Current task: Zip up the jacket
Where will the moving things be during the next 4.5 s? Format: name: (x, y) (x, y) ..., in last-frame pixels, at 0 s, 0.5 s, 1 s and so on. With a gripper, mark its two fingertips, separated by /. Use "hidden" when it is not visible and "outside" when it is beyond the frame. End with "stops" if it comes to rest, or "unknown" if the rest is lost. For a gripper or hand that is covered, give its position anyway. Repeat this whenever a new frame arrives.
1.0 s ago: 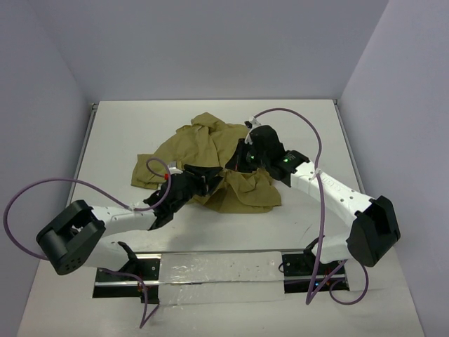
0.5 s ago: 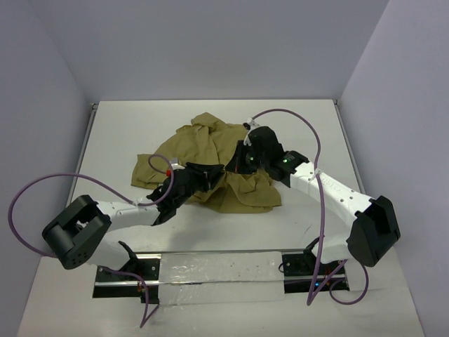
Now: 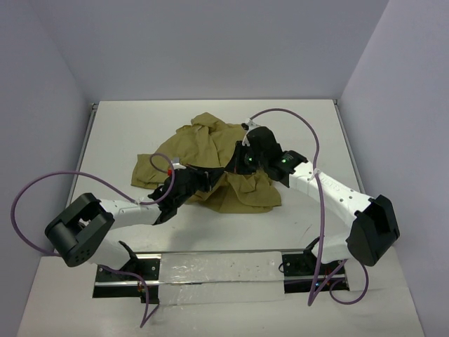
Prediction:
olive green jacket: (210, 166) (210, 166) (210, 166) (210, 166) (211, 168) (213, 171) (216, 173) (221, 172) (226, 171) (231, 171)
robot's left gripper: (224, 168)/(224, 168) (225, 168)/(225, 168) (225, 169)/(225, 169) (228, 173)/(228, 173) (218, 198)/(218, 198) (208, 223)/(208, 223) (205, 230)/(205, 230) (206, 180)/(206, 180) (164, 151)/(177, 140) (132, 142)/(148, 132)
robot's right gripper: (226, 169)/(226, 169) (223, 163)/(223, 163) (218, 162)/(218, 162) (217, 159)/(217, 159) (223, 130)/(223, 130) (236, 97)/(236, 97) (248, 82)/(248, 82) (269, 84)/(269, 84) (275, 117)/(288, 124) (296, 126)/(316, 140)

